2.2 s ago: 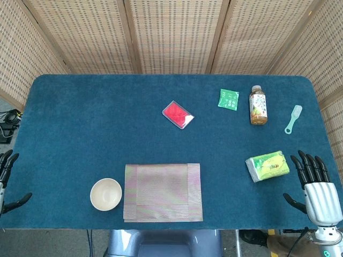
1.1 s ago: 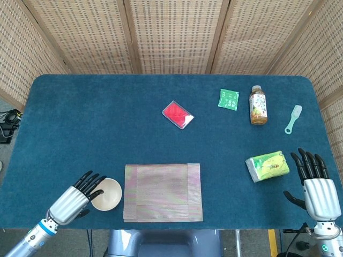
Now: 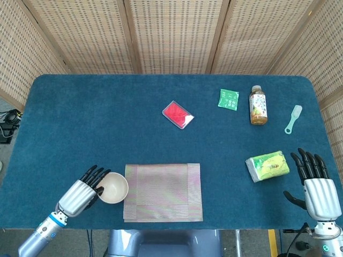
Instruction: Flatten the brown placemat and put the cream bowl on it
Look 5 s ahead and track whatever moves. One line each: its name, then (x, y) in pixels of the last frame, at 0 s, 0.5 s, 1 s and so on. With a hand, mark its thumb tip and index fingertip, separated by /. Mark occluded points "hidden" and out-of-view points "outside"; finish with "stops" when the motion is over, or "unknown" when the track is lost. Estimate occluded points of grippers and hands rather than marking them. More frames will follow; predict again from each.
cream bowl: (113, 188) (105, 140) (105, 120) (108, 122) (107, 126) stops
left robot hand: (98, 196)/(102, 189) (93, 153)/(95, 149) (97, 131)/(98, 126) (102, 133)/(104, 116) (105, 153)/(113, 124) (112, 194)/(127, 179) (119, 215)/(132, 207) (124, 217)/(134, 213) (127, 217)/(136, 213) (129, 216)/(136, 213) (130, 215)/(136, 212)
right robot hand: (284, 192)/(292, 153) (283, 190)/(289, 151) (284, 185)/(291, 147) (285, 185)/(293, 147) (286, 186)/(294, 147) (287, 185)/(296, 147) (289, 185)/(298, 146) (290, 185)/(300, 146) stops

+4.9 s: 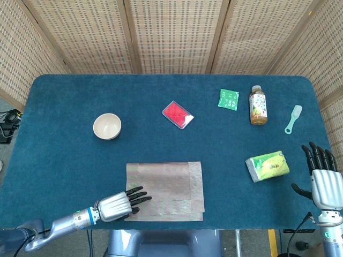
brown placemat: (165, 192) (165, 191) (166, 189) (164, 182) (166, 165) (166, 166) (166, 166) (166, 166) (166, 166) (166, 166) (163, 163)
left robot hand: (130, 215)/(136, 212) (132, 213)/(137, 210) (143, 185)/(146, 183) (144, 138)/(147, 134) (130, 117)/(132, 105) (117, 118)/(117, 81) (73, 139)/(68, 99) (56, 152)/(45, 111) (54, 155)/(42, 115) stops
right robot hand: (292, 184)/(302, 146) (292, 185)/(302, 146) (291, 185)/(301, 147) (292, 185)/(302, 146) (292, 184)/(302, 146) (284, 188)/(289, 150) (255, 203)/(237, 173) (224, 215)/(200, 197) (196, 217)/(177, 209) (189, 215)/(171, 208) (180, 213)/(163, 206)

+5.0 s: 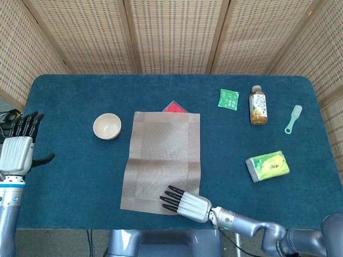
brown placemat: (163, 163) (162, 162) (171, 173) (186, 168) (212, 155) (221, 150) stops
left robot hand: (54, 154)/(43, 115) (55, 155)/(44, 115) (57, 157)/(48, 117) (59, 157)/(51, 118) (60, 158)/(52, 119) (68, 159)/(65, 120) (102, 161)/(115, 128) (137, 168)/(160, 146) (154, 169)/(175, 155) (164, 167)/(181, 156) (173, 165)/(185, 157)
right robot hand: (180, 213)/(163, 206) (181, 208)/(175, 204) (195, 211)/(190, 208) (226, 172)/(220, 171) (242, 140)/(234, 137) (257, 132)/(242, 118) (276, 157)/(264, 124) (276, 168)/(277, 133) (277, 168)/(280, 133) stops

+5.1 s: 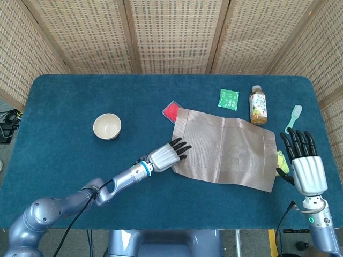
brown placemat: (222, 150) (220, 150) (220, 150) (205, 156) (183, 167) (172, 172) (164, 176) (156, 178) (153, 179) stops
left robot hand: (175, 164)/(185, 157) (176, 163)/(182, 160) (176, 164)/(182, 159) (163, 171)/(168, 167) (140, 184)/(146, 180) (128, 193)/(135, 189) (119, 197)/(126, 193) (111, 199)/(117, 195) (102, 202)/(116, 190) (93, 184)/(115, 158) (99, 151)/(110, 124)
right robot hand: (277, 169)/(281, 133) (277, 169)/(280, 134) (276, 170)/(279, 135) (273, 172)/(276, 137) (270, 174)/(272, 140) (269, 175)/(270, 141) stops

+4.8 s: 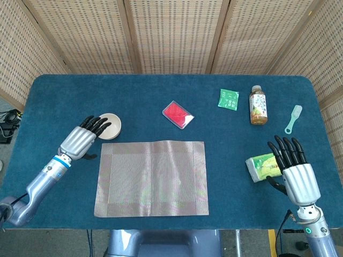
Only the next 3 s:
cream bowl: (107, 126) (107, 126) (111, 125) (126, 138) (151, 178) (155, 190) (152, 193)
left robot hand: (97, 155)/(110, 124) (101, 146)/(109, 124) (108, 140)/(107, 135) (120, 153)/(121, 148) (138, 188)/(143, 185) (145, 196)/(152, 192) (137, 197)/(162, 181)
right robot hand: (267, 177)/(269, 142) (269, 175)/(271, 140) (269, 175)/(271, 140) (269, 175)/(271, 140) (271, 175)/(274, 140) stops

